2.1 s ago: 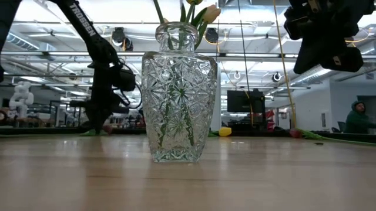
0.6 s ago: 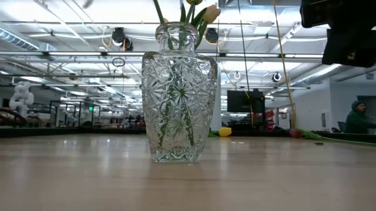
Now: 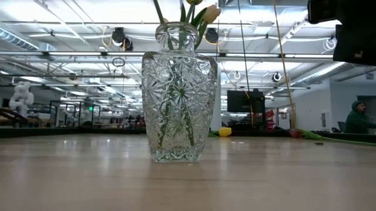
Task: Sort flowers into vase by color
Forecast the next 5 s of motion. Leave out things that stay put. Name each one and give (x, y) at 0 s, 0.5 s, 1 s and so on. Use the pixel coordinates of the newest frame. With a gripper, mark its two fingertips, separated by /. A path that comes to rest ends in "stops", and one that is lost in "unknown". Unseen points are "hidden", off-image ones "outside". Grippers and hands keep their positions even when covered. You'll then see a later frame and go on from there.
red tulip: hidden hidden (161, 8) (176, 13) (173, 18) (172, 23) (172, 27) (171, 32) (170, 41) (169, 49) (171, 59)
robot's right gripper: (337, 60)/(337, 60) (333, 58)/(333, 58) (333, 57)/(333, 57) (333, 57)/(333, 57) (334, 57)/(334, 57) (334, 57)/(334, 57) (334, 57)/(334, 57) (333, 57)/(333, 57) (333, 56)/(333, 56) stops

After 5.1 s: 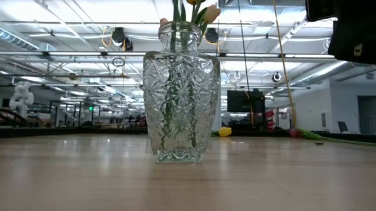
red tulip: (171, 62) (173, 67) (170, 69) stops
robot's left gripper: outside outside outside outside outside (106, 33)/(108, 29) (107, 84)/(109, 81) (114, 83)/(117, 80) stops
robot's right gripper: (332, 54)/(332, 54) (332, 54)/(332, 54) (328, 54)/(328, 54) (328, 54)/(328, 54) (325, 55)/(325, 55) (302, 60)/(302, 60) (262, 70)/(263, 70) (257, 88)/(264, 92) (262, 93)/(274, 97) (291, 120)/(303, 118) (296, 128)/(307, 127)

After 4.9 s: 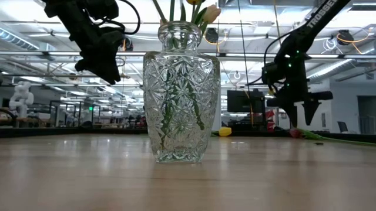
clear cut-glass vase: (182, 94) (182, 94) (182, 94) (182, 94) (182, 94) (182, 94) (182, 94) (182, 94) (182, 94) (182, 94) (200, 93)
red tulip: (170, 69) (170, 69) (170, 69) (170, 69) (170, 69) (170, 69) (170, 69) (170, 69) (170, 69) (170, 69) (186, 72)
red tulip: (320, 137) (320, 137) (317, 138) (297, 113) (286, 60) hidden hidden hidden (176, 13) (183, 35) (200, 73)
robot's right gripper: (295, 128)/(308, 126) (306, 137)/(314, 135) (310, 140)/(311, 140) (282, 110)/(282, 110) (276, 54)/(276, 54) outside outside outside outside outside outside

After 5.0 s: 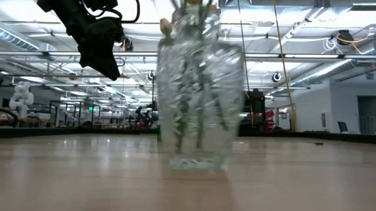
clear cut-glass vase: (200, 93) (216, 91) (227, 90) stops
red tulip: (186, 72) (202, 75) (214, 79) stops
red tulip: (200, 73) (215, 77) (223, 79) (225, 79) (227, 79) (229, 78) (227, 79) (225, 80) stops

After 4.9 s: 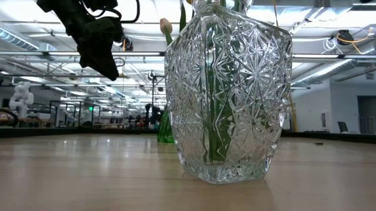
yellow tulip: hidden hidden hidden hidden hidden hidden hidden hidden (164, 121) (151, 80) (147, 29)
robot's left gripper: (115, 79)/(117, 75) (116, 89)/(118, 86) (135, 93)/(138, 93) (162, 104)/(163, 104) (180, 123)/(181, 123) (175, 137)/(175, 137) (172, 138)/(172, 138) (163, 115)/(163, 115) (151, 117)/(151, 117) (139, 81)/(139, 81) (128, 34)/(128, 34)
robot's right gripper: outside outside (295, 32)/(303, 46) (283, 42)/(293, 55) (281, 41)/(291, 54) (280, 39)/(290, 52) (280, 39)/(289, 52) (279, 39)/(288, 52) (278, 39)/(288, 52) (281, 43)/(290, 55) (282, 44)/(291, 56)

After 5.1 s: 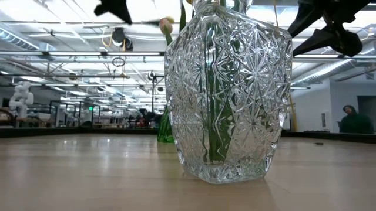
yellow tulip: (147, 23) (117, 8) (130, 11) (141, 16) (151, 20) (162, 25) (171, 28) (175, 30) stops
peach tulip: (170, 44) (170, 44) (170, 44) (170, 44) (170, 44) (170, 44) (170, 44) (166, 43) (159, 42) (157, 41) (156, 41)
robot's left gripper: (130, 26)/(130, 26) outside outside outside outside outside (172, 10)/(172, 10) (179, 33)/(179, 33) (172, 49)/(172, 49) (173, 54)/(173, 53) (172, 53)/(173, 53)

